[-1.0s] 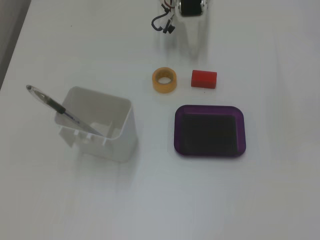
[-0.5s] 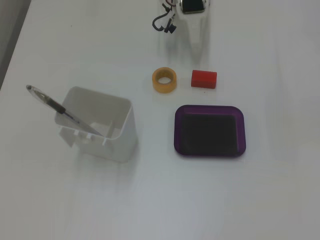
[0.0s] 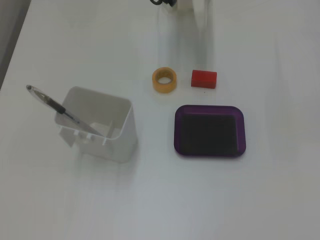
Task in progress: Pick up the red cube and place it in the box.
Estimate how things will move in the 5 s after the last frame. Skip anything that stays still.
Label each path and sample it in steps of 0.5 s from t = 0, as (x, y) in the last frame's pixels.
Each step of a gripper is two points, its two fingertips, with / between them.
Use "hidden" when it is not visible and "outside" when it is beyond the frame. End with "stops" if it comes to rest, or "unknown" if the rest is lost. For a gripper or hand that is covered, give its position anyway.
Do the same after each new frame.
red cube: (204, 79) (204, 79) (204, 79) (205, 76) (210, 72) (218, 70) (206, 100) (196, 125) (195, 129) stops
white robot gripper: (201, 28)/(201, 38) (225, 48)/(221, 63) (207, 88)/(206, 75) (202, 86)/(202, 76) (206, 82)/(206, 72) (214, 79)/(214, 70) (202, 110)/(202, 99) (191, 135)/(192, 123) (191, 133)/(192, 120) (193, 98)/(194, 88) (195, 47)/(196, 44)

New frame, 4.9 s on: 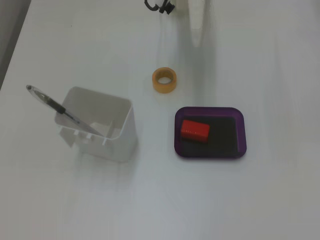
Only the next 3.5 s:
white robot gripper: (197, 47)/(197, 43) (191, 47)/(191, 44) (191, 61)/(191, 53) (192, 58)/(192, 53) (192, 56)/(192, 52) stops

